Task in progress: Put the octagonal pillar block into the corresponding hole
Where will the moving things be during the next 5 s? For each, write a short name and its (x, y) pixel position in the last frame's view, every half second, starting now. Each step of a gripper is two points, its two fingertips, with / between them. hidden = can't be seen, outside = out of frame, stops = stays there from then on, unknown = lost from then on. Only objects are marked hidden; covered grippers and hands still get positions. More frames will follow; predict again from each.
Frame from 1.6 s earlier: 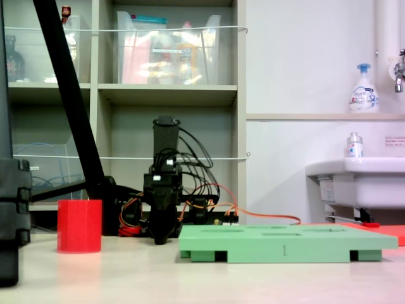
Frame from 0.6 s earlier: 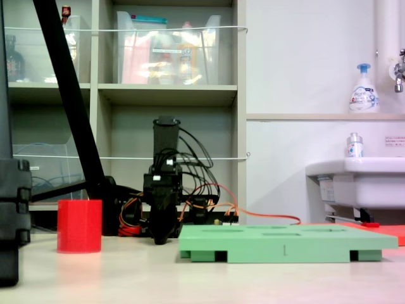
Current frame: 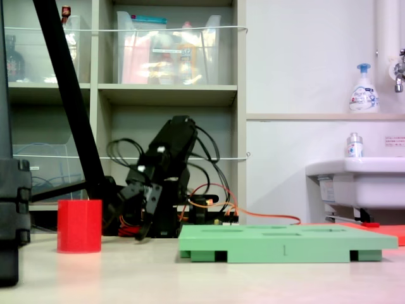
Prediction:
red octagonal pillar block: (80, 226) (80, 226) (80, 226) (80, 226) (81, 225) (83, 224) (85, 224) (138, 190) (198, 176) (258, 190) (269, 201)
black robot gripper: (104, 227)/(139, 239) (86, 215)/(131, 232) (67, 203)/(123, 225) (49, 192)/(115, 219) (52, 198)/(114, 219) (55, 204)/(113, 220) (58, 210)/(111, 220) (114, 179)/(165, 187) (175, 167)/(224, 171) (234, 184)/(281, 183) (244, 195)/(292, 194)

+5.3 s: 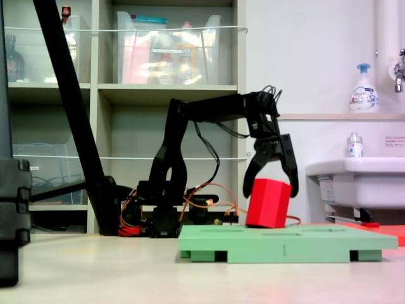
red octagonal pillar block: (268, 204) (270, 205) (271, 208) (269, 211) (267, 219) (265, 224) stops
black robot gripper: (246, 199)/(293, 197) (248, 199)/(295, 199) (249, 201)/(295, 201) (247, 204)/(294, 205) (228, 203)/(290, 215) (211, 191)/(268, 207) (203, 164)/(221, 168) (173, 170)/(176, 169) (158, 237)/(160, 237) (156, 244)/(158, 243) (156, 244)/(158, 243)

